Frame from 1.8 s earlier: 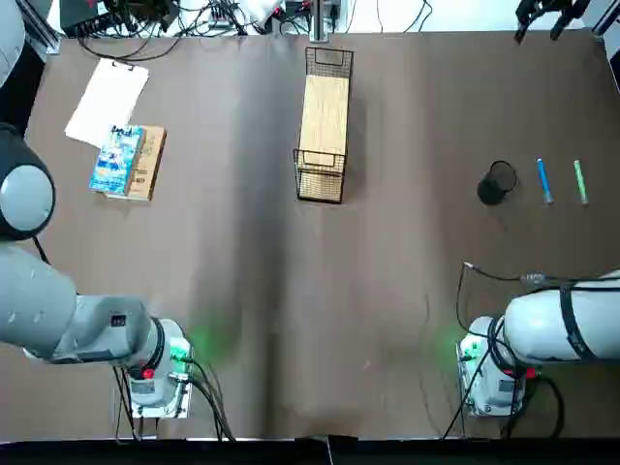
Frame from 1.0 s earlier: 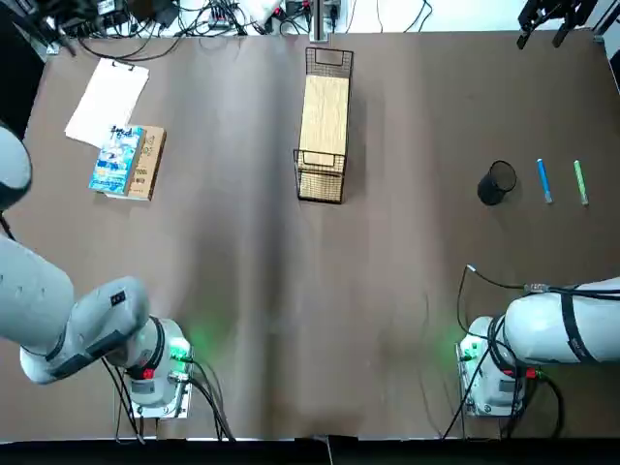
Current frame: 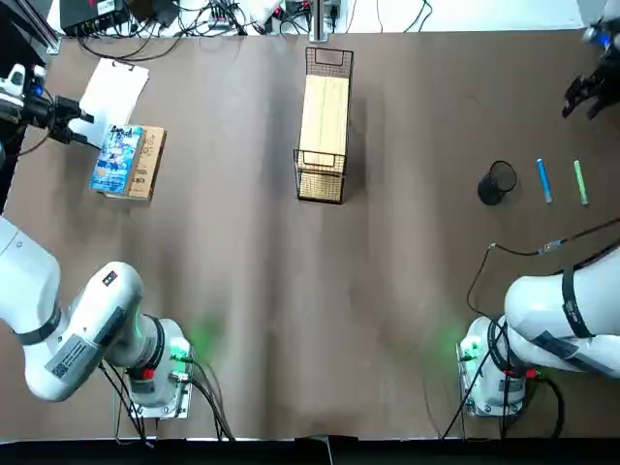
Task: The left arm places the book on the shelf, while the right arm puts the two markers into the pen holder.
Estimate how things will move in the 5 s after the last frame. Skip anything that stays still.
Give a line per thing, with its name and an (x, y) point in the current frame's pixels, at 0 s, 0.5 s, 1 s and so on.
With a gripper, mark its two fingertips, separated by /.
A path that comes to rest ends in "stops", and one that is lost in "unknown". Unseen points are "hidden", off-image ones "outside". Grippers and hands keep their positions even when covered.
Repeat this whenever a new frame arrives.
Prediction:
blue book: (117, 160) (117, 160) (117, 160) (118, 160) (121, 159) (121, 156) (117, 144) (118, 120) (134, 97) (181, 94) (229, 91)
blue marker: (544, 181) (544, 181) (544, 181) (544, 181) (543, 178) (538, 158) (525, 135) (511, 142) (500, 162) (499, 169) (497, 176)
left gripper: (87, 141)/(94, 119) (95, 162)/(101, 146) (98, 164)/(105, 148) (101, 159)/(109, 146) (103, 156)/(110, 148) (103, 150)/(108, 146) (95, 138)/(100, 134) (91, 119)/(96, 113) (106, 100)/(110, 92) (155, 92)/(159, 85) (204, 84)/(208, 77)
right gripper: (565, 116)/(590, 118) (543, 162)/(562, 163) (543, 169)/(560, 169) (537, 175)/(551, 172) (535, 168)/(544, 166) (529, 146)/(535, 143) (519, 122)/(523, 118) (509, 129)/(511, 124) (508, 146)/(510, 142) (529, 140)/(533, 140) (551, 135)/(556, 138)

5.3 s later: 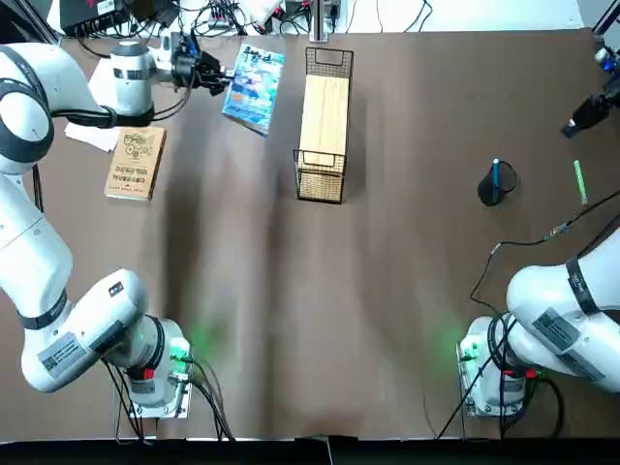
blue book: (254, 89) (282, 87) (296, 89) (311, 92) (317, 96) (319, 102) (316, 106) stops
green marker: (580, 182) (580, 182) (580, 182) (580, 182) (572, 176) (546, 151) (522, 126) (514, 130) (511, 148) (508, 151) (514, 151)
left gripper: (231, 79)/(234, 74) (260, 78)/(263, 73) (275, 78)/(278, 73) (289, 84)/(292, 78) (294, 90)/(297, 81) (297, 98)/(298, 78) (294, 107)/(294, 82) (282, 115)/(284, 91) (247, 117)/(254, 92) (202, 114)/(215, 93) (174, 90)/(193, 73)
right gripper: (563, 132)/(569, 137) (591, 143)/(605, 144) (574, 160)/(591, 163) (574, 170)/(587, 171) (566, 166)/(574, 165) (537, 141)/(543, 138) (516, 114)/(521, 111) (513, 117)/(516, 112) (514, 137)/(516, 131) (512, 139)/(514, 134) (518, 139)/(520, 133)

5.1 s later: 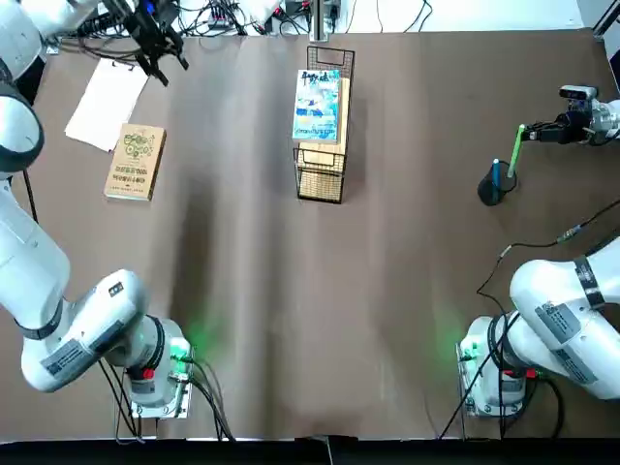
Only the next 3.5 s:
green marker: (515, 151) (512, 158) (498, 174) stops
left gripper: (167, 84)/(187, 68) (137, 37)/(167, 30) (130, 32)/(165, 27) stops
right gripper: (519, 139)/(521, 133) (518, 139)/(519, 134) (520, 135)/(521, 130) (534, 121)/(535, 118) (524, 99)/(530, 105) (502, 77)/(516, 81) (498, 40)/(531, 45) (500, 38)/(536, 40)

